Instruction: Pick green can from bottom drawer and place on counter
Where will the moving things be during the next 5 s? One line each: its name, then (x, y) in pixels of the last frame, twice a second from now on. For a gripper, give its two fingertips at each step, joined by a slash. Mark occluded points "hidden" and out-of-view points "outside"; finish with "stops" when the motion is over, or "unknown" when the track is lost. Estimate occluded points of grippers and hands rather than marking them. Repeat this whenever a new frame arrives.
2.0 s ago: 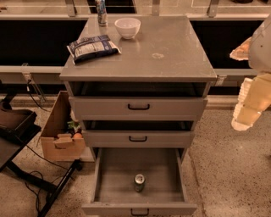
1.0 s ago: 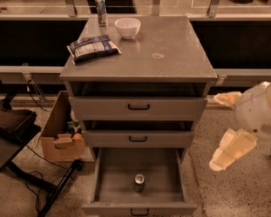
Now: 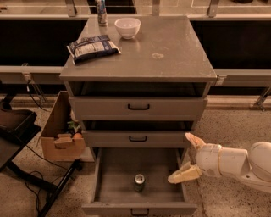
robot gripper: (170, 180)/(186, 134) (167, 180)/(183, 136) (159, 177)/(176, 139) (153, 176)/(168, 143) (149, 183)/(162, 153) (147, 185)/(159, 154) (141, 190)/(151, 159) (139, 192)/(145, 163) (136, 189)/(141, 167) (135, 186)/(138, 172) (135, 187)/(139, 172)

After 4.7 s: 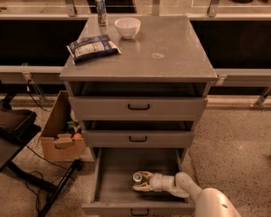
green can: (138, 181) (140, 181) (152, 177) (165, 165) (181, 145) (197, 121) (213, 97) (213, 93) (217, 68) (213, 46) (188, 46)
robot gripper: (134, 187)/(138, 172) (136, 187)/(140, 172) (148, 183)/(152, 168) (161, 170)/(166, 156) (176, 149)/(181, 136) (191, 124)/(197, 112) (207, 100)/(213, 88) (207, 96)/(213, 85) (210, 70)/(218, 60) (205, 48)/(213, 37) (180, 47)/(188, 37)

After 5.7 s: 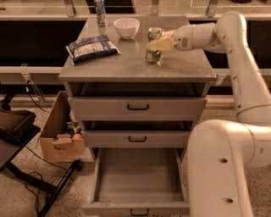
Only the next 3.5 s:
robot gripper: (147, 46)/(153, 37) (144, 48)/(150, 38) (144, 48)/(149, 39) (144, 49)/(150, 39) (144, 54)/(152, 36) (145, 51)/(159, 31) (166, 37)/(181, 15) (186, 23)/(201, 0)

